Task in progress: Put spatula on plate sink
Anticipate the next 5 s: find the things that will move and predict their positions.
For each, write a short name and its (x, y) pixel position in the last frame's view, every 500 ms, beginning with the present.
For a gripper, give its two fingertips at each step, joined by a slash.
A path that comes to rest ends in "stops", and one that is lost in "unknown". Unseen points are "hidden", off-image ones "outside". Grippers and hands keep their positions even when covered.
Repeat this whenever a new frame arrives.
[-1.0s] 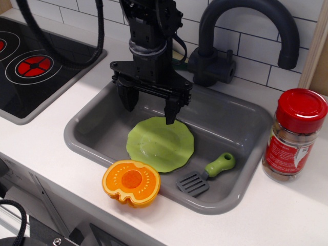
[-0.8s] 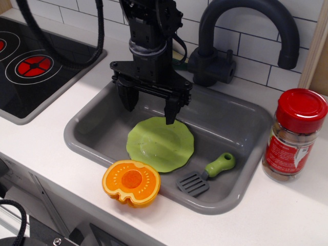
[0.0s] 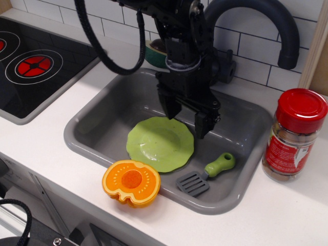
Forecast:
grey spatula with green handle: (207, 174) (207, 174) (207, 174) (206, 174) (206, 173) (206, 168) (209, 151) (178, 138) (163, 132) (160, 138) (160, 140)
black robot gripper: (170, 119)/(200, 138) (182, 130)/(206, 155) (194, 145)/(218, 173) (198, 150)/(222, 178) (200, 154)/(220, 177) (206, 157)/(220, 172) (210, 142)/(224, 154) (177, 129)/(191, 141) (161, 123)/(176, 134) (158, 119)/(178, 133) (156, 106)/(185, 121)

